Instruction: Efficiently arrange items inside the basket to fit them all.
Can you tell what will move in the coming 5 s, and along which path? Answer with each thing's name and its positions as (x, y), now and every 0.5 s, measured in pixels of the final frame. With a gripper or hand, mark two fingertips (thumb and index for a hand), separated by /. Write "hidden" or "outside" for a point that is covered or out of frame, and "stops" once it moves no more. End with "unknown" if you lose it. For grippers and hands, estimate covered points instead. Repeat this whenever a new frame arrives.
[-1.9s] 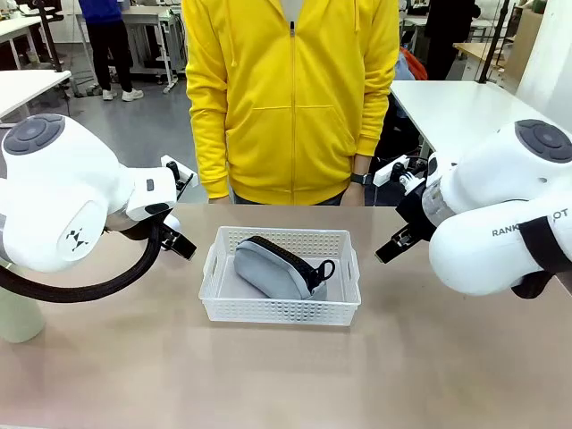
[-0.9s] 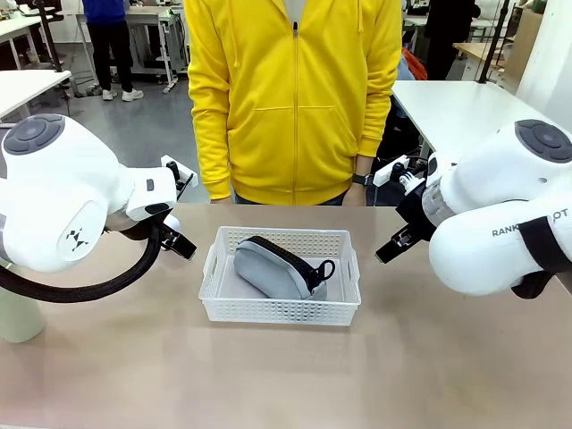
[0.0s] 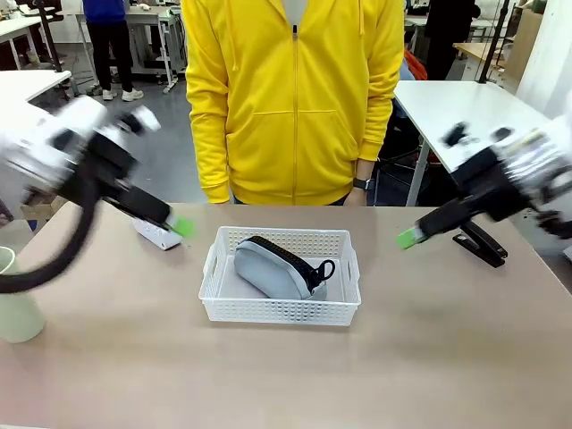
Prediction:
gray zippered pencil case: (281, 271) (282, 270) (283, 269) (292, 270) (308, 271) (320, 272) stops
hand on the left: (231, 223)/(224, 237) (245, 226)/(238, 241) (258, 229)/(253, 245) (276, 234)/(271, 251) (296, 240)/(291, 259) (308, 235)/(303, 253) (291, 188)/(283, 192) (252, 209)/(245, 219) (227, 223)/(221, 235) stops
hand on the right: (341, 221)/(348, 235) (313, 231)/(325, 241) (286, 242)/(303, 247) (285, 249)/(304, 253) (302, 254)/(320, 259) (320, 245)/(335, 252) (337, 186)/(341, 194) (335, 207)/(341, 219) (335, 219)/(341, 234) (334, 221)/(341, 235) (334, 225)/(340, 238)
robot's left gripper: (189, 231)/(173, 225) (14, 141)/(40, 158) outside outside outside outside (52, 157)/(28, 173) (113, 200)/(77, 198) (144, 207)/(106, 203) (162, 207)/(125, 203) (160, 207)/(123, 203)
robot's right gripper: (417, 239)/(400, 242) (570, 200)/outside outside outside outside stops

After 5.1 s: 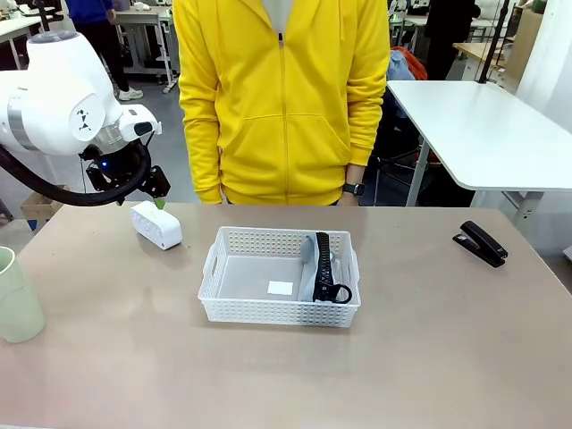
white digital clock: (156, 225) (156, 225) (156, 225) (156, 225) (156, 225) (156, 225) (156, 225) (156, 225) (157, 225) (153, 213) (140, 203)
hand on the left: (224, 225)/(218, 238) (237, 225)/(231, 238) (245, 223)/(239, 236) (249, 222)/(243, 234) (251, 222)/(245, 234) stops
hand on the right: (333, 225)/(340, 239) (345, 225)/(351, 239) (352, 224)/(358, 238) (355, 223)/(362, 237) (356, 223)/(363, 236) stops
robot's left gripper: (160, 207)/(123, 203) (162, 209)/(124, 207) (174, 196)/(137, 215) (155, 201)/(125, 223) (164, 202)/(131, 221) (162, 207)/(130, 225) (168, 218)/(137, 234) (167, 231)/(150, 240) (160, 234)/(156, 236) (166, 227)/(148, 235) (152, 207)/(126, 213)

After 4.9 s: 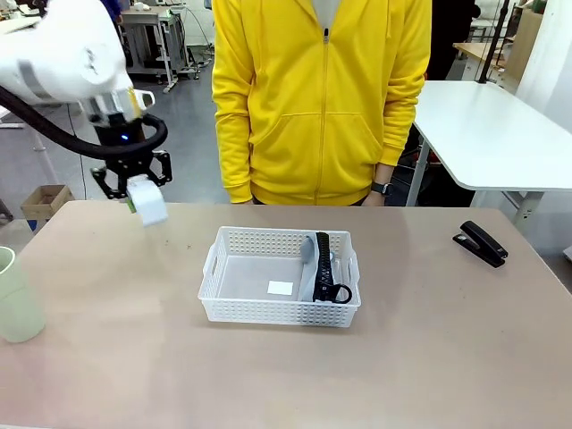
white digital clock: (146, 198) (118, 219) (107, 230) (120, 230) (187, 244) (237, 258) (244, 262) (250, 267) (255, 272) (259, 275) (259, 275)
robot's left gripper: (159, 205)/(135, 212) (118, 240)/(95, 236) (131, 240)/(115, 230) (125, 244)/(107, 235) (206, 253)/(189, 239) (254, 275)/(240, 260) (255, 275)/(242, 260) (262, 282)/(248, 268) (268, 288)/(254, 275) (271, 291)/(254, 274) (274, 292)/(250, 269)

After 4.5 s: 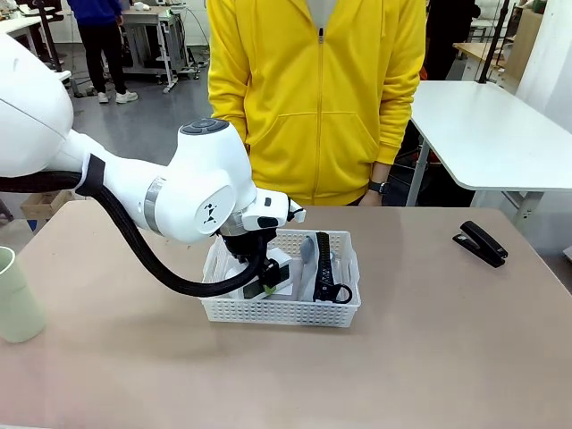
white digital clock: (259, 275) (259, 275) (259, 275) (259, 275) (259, 275) (260, 275) (258, 284) (254, 298) stops
hand on the left: (250, 223)/(244, 236) (248, 223)/(242, 236) (245, 223)/(238, 236) (240, 222)/(234, 235) (232, 204)/(227, 213) (236, 228)/(224, 249) (244, 253)/(222, 285) (250, 258)/(216, 291) (245, 215)/(228, 235) (239, 184)/(236, 194) (233, 204)/(228, 215)
hand on the right: (357, 222)/(363, 235) (354, 221)/(360, 234) (350, 222)/(356, 235) (345, 223)/(352, 236) (339, 201)/(342, 211) (309, 208)/(313, 231) (290, 241)/(296, 274) (290, 265)/(296, 299) (304, 219)/(304, 237) (318, 185)/(314, 192) (328, 201)/(330, 212)
robot's left gripper: (271, 291)/(254, 274) (274, 292)/(250, 269) (274, 292)/(251, 270) (268, 269)/(242, 248) (200, 238)/(178, 229) (31, 186)/(40, 206) outside outside stops

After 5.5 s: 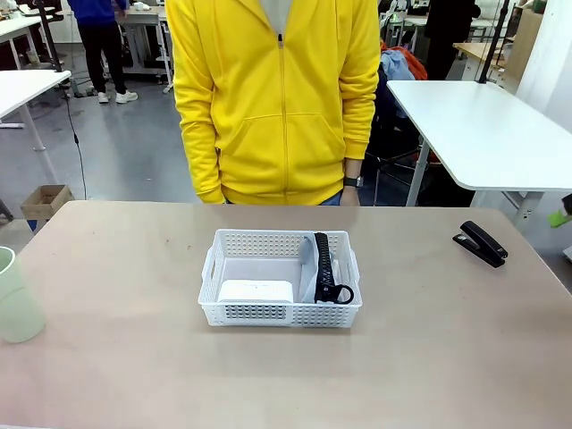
hand on the left: (226, 223)/(220, 236) (239, 224)/(233, 237) (252, 225)/(246, 237) (264, 225)/(257, 238) (244, 225)/(237, 238) (232, 226)/(226, 238) (234, 226)/(227, 239) (236, 226)/(230, 239) stops
hand on the right: (339, 217)/(345, 231) (349, 219)/(355, 233) (359, 222)/(365, 235) (368, 224)/(374, 238) (354, 226)/(361, 239) (346, 227)/(352, 240) (347, 226)/(353, 239) stops
robot's right gripper: outside/(552, 219) outside/(547, 229) outside/(546, 229) (559, 232)/(523, 231) (512, 224)/(478, 225) (511, 225)/(477, 226) (497, 228)/(471, 237) (493, 234)/(474, 249) (490, 239)/(471, 253) (484, 244)/(471, 253) (481, 244)/(472, 250)

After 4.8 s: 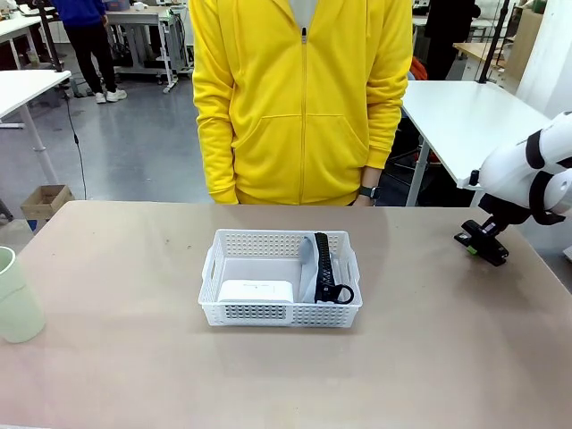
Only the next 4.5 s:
black stapler: (482, 243) (484, 241) (484, 230) (479, 225) (403, 245) (364, 255) (331, 259) (303, 253) (276, 247) (266, 253)
hand on the left: (240, 226)/(233, 239) (240, 226)/(233, 239) (240, 225)/(233, 238) (239, 223)/(232, 235) (239, 221)/(232, 233) (238, 220)/(231, 232) (237, 219)/(230, 231) stops
hand on the right: (351, 225)/(357, 239) (350, 225)/(357, 239) (348, 224)/(354, 238) (345, 224)/(351, 238) (342, 223)/(349, 237) stops
robot's right gripper: (479, 247)/(475, 250) (482, 243)/(474, 249) (482, 231)/(474, 237) (472, 223)/(468, 231) (398, 248)/(397, 252) (338, 261)/(335, 269) (340, 262)/(336, 270) (316, 252)/(312, 263) (270, 243)/(267, 256) (265, 252)/(262, 265)

